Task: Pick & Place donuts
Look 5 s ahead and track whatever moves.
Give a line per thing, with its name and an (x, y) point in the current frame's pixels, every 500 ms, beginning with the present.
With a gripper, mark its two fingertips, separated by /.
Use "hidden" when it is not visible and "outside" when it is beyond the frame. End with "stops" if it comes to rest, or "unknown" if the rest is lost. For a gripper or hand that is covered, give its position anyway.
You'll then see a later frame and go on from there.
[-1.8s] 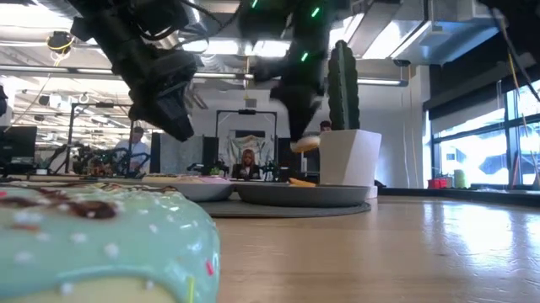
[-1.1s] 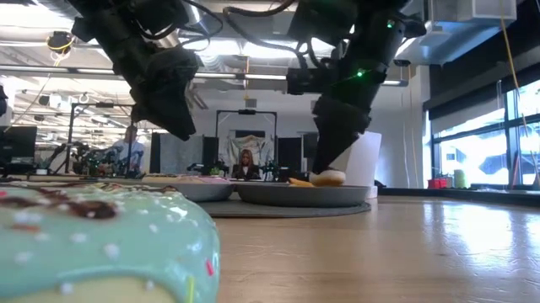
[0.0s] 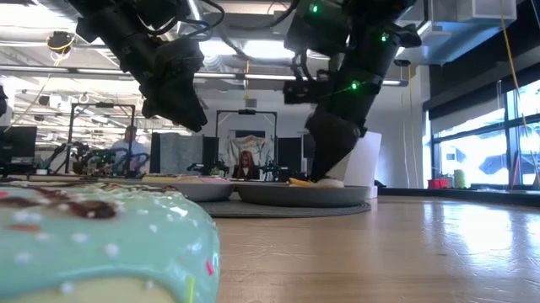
robot's left gripper: (200, 129)/(205, 123) (200, 129)/(205, 123) (200, 129)/(205, 123) (198, 57)/(184, 39) (127, 74)/(93, 44) (136, 166)/(107, 150) (130, 151)/(92, 137) (115, 182)/(63, 170) (105, 219)/(51, 217) (102, 223)/(54, 216) (103, 221)/(55, 213)
robot's right gripper: (314, 181)/(315, 181) (315, 185)/(316, 183) (349, 150)/(350, 149) (365, 141)/(359, 140) (350, 147)/(348, 146) stops

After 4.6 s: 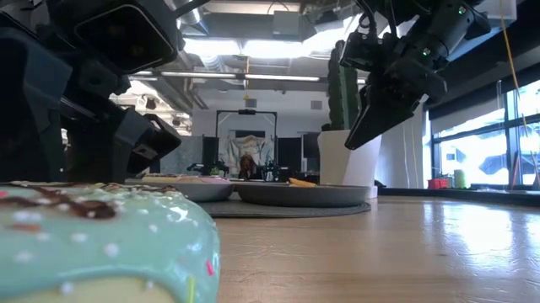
small purple-iced donut: hidden hidden hidden hidden (268, 125) (283, 154) (295, 180) (294, 186) stops
robot's left gripper: (102, 223)/(53, 215) (103, 221)/(53, 214) (92, 221)/(68, 218) (166, 139)/(165, 139) (279, 127)/(280, 126) (296, 167)/(296, 167) (296, 172)/(296, 171) (293, 180)/(294, 180) (292, 180)/(294, 180) (286, 178)/(290, 177) (221, 148)/(222, 145)
robot's right gripper: (350, 147)/(347, 147) (350, 147)/(347, 147) (350, 147)/(347, 147) (350, 147)/(347, 147) (365, 157)/(361, 156) stops

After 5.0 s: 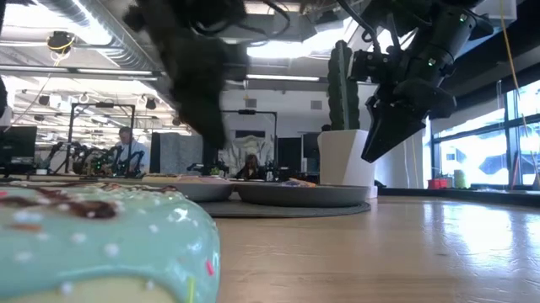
small chocolate-iced donut: hidden hidden hidden hidden hidden hidden hidden hidden hidden (145, 131) (282, 117)
robot's left gripper: (221, 148)/(222, 145) outside outside outside outside outside outside outside outside (176, 131)/(176, 131) (285, 128)/(286, 128)
robot's right gripper: (367, 160)/(364, 159) (368, 161)/(365, 160) (363, 158)/(360, 157) (361, 157)/(359, 156) (361, 156)/(359, 156) (358, 155)/(357, 155) (349, 149)/(348, 149) (338, 140)/(339, 142) (338, 141)/(338, 142) (317, 119)/(316, 120) (306, 102)/(305, 103)

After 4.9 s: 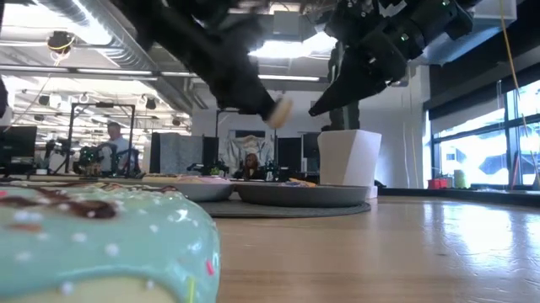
small chocolate-iced donut: (278, 112) (295, 137) (307, 158) (304, 163) (307, 165) (309, 168) (307, 174) stops
robot's left gripper: (278, 116)/(279, 115) (303, 159)/(304, 159) (303, 158)/(303, 158) (303, 159)/(303, 159) (306, 156)/(308, 156) (305, 156)/(310, 155) (301, 152)/(306, 152) (283, 107)/(284, 103) (274, 87)/(275, 77) (271, 81)/(271, 69) (272, 83)/(273, 71)
robot's right gripper: (311, 111)/(310, 112) (311, 106)/(311, 107) (310, 143)/(312, 141) (307, 151)/(308, 149) (313, 157)/(314, 154) (314, 158)/(315, 155) (314, 157)/(315, 154) (418, 141)/(414, 146) outside outside outside

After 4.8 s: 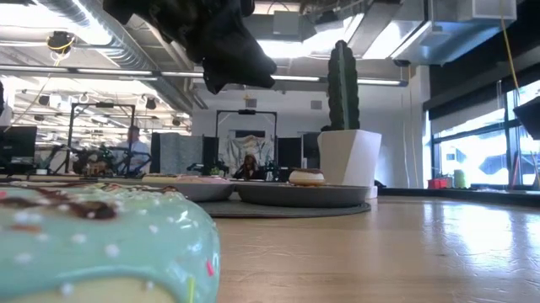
large white-iced donut: hidden hidden (345, 62) (265, 114) (227, 173) (229, 197) (229, 197) (229, 195) (227, 188) (228, 195) (231, 199)
robot's left gripper: (272, 82)/(273, 71) (264, 89)/(264, 77) (192, 38)/(187, 22) outside (166, 18)/(160, 2) (165, 19)/(161, 2) (192, 74)/(186, 65) (234, 160)/(234, 156) (231, 186)/(230, 184) (237, 171)/(237, 170) (239, 134)/(239, 133)
robot's right gripper: outside outside (413, 67)/(413, 67) (260, 105)/(260, 105) (230, 171)/(230, 170) (252, 168)/(246, 166) (323, 120)/(319, 123) (356, 120)/(354, 124) (357, 125)/(355, 127) stops

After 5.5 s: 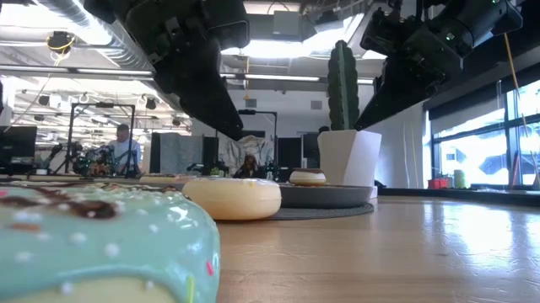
large white-iced donut: (231, 199) (231, 199) (231, 198) (222, 186) (175, 143) (137, 167) (137, 178) (137, 184) hidden hidden hidden
large mint-iced donut with sprinkles: (80, 255) (80, 255) (80, 255) (80, 255) (80, 255) (80, 255) (80, 255) (79, 256) (74, 259) (68, 262) (64, 265)
robot's left gripper: (239, 136)/(237, 128) (238, 154)/(237, 145) (233, 186)/(231, 185) (231, 188)/(231, 187) (172, 128)/(172, 127) (140, 163)/(141, 164) (136, 171)/(138, 172) (140, 165)/(145, 166) (194, 88)/(183, 65) (192, 165)/(155, 145) (133, 200)/(56, 181)

